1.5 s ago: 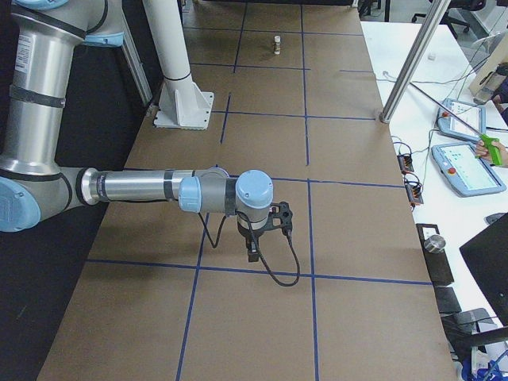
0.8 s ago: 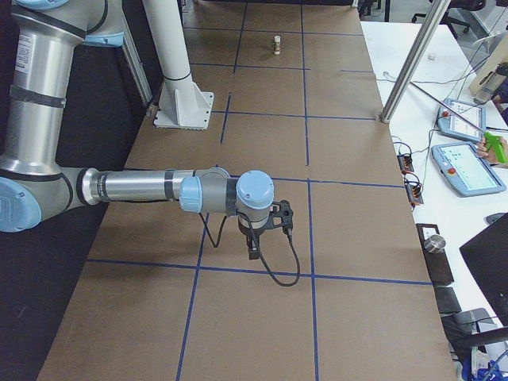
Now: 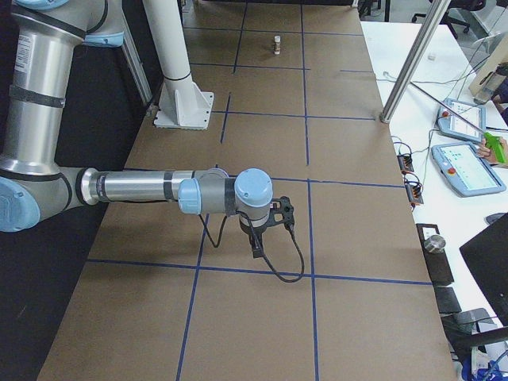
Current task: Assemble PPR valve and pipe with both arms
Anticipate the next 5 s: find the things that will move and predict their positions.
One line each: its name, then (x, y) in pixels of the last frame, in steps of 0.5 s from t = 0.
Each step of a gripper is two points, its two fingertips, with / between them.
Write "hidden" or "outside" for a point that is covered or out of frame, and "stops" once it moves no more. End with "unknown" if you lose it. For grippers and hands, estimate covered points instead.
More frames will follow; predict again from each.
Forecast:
white and brass PPR valve: (277, 45) (277, 45) (277, 45) (277, 45) (277, 45) (281, 46) (285, 48) (286, 55) (281, 76) (276, 97) (273, 105)
robot's left gripper: (274, 1)/(272, 6) (277, 13)/(275, 18) (274, 27)/(274, 33) (275, 35)/(275, 42) (275, 38)/(275, 45) (275, 41)/(275, 46) (279, 42)/(279, 45) (284, 51)/(284, 54) (274, 75)/(274, 79) (272, 96)/(273, 100) (273, 100)/(274, 104)

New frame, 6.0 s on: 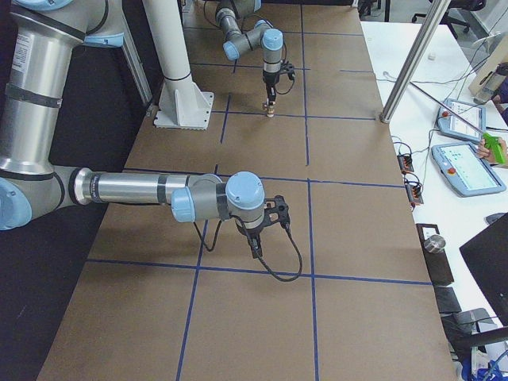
small metal pipe fitting: hidden hidden hidden hidden (264, 217) (264, 217) (264, 217) (264, 217) (267, 204) (277, 164) (274, 137)
robot's left gripper: (269, 103)/(270, 107) (268, 102)/(270, 108) (267, 96)/(269, 104) (264, 78)/(266, 84) (264, 70)/(265, 75) (264, 70)/(265, 75) (264, 70)/(266, 75) (264, 70)/(266, 75) (265, 69)/(266, 75) (266, 65)/(267, 70) (264, 59)/(265, 65)
robot's right gripper: (250, 225)/(256, 251) (250, 224)/(256, 251) (253, 221)/(257, 248) (263, 204)/(263, 229) (265, 201)/(266, 222) (264, 203)/(267, 223) (262, 205)/(265, 224) (263, 210)/(264, 221) (264, 209)/(265, 215) (277, 160)/(276, 165) (277, 112)/(276, 117)

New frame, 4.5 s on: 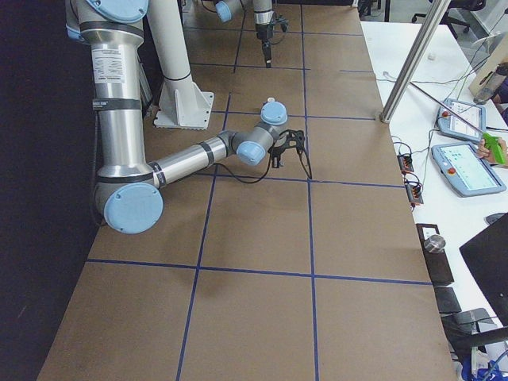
small metal pipe fitting: (277, 164) (274, 137) (272, 110) (270, 92) (271, 93) (271, 95) (271, 95) (271, 96) (271, 96) (271, 96) hidden
robot's left gripper: (266, 65)/(267, 70) (264, 59)/(265, 65) (263, 58)/(262, 64) (262, 59)/(261, 65) (262, 59)/(261, 65) (262, 59)/(261, 65) (261, 58)/(261, 65) (262, 58)/(261, 64) (262, 58)/(261, 65) (262, 57)/(261, 64) (263, 47)/(261, 53)
robot's right gripper: (277, 160)/(276, 165) (277, 112)/(276, 117) (270, 92)/(268, 96) (269, 90)/(268, 94) (270, 91)/(268, 95) (271, 93)/(269, 97) (271, 94)/(269, 98) (271, 95)/(269, 100) (272, 92)/(268, 101) (275, 87)/(269, 102) (286, 111)/(279, 128)

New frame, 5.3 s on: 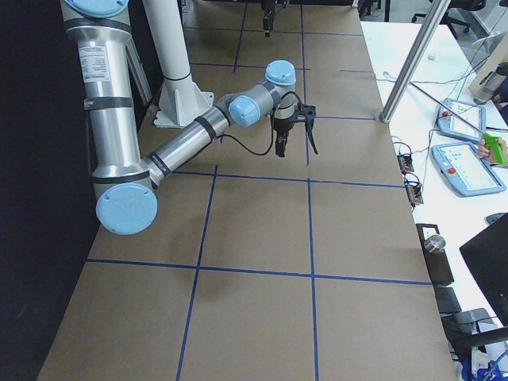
robot's left gripper: (269, 34)/(266, 40) (279, 14)/(274, 20) outside/(275, 4) outside outside outside outside outside outside stops
robot's right gripper: (285, 137)/(282, 157) (281, 184)/(284, 208) (276, 214)/(281, 240) (271, 225)/(277, 252) (270, 226)/(276, 253) (270, 227)/(276, 254) (270, 228)/(276, 255) (269, 228)/(275, 255) (268, 230)/(274, 258) (267, 234)/(272, 261) (266, 234)/(270, 261)

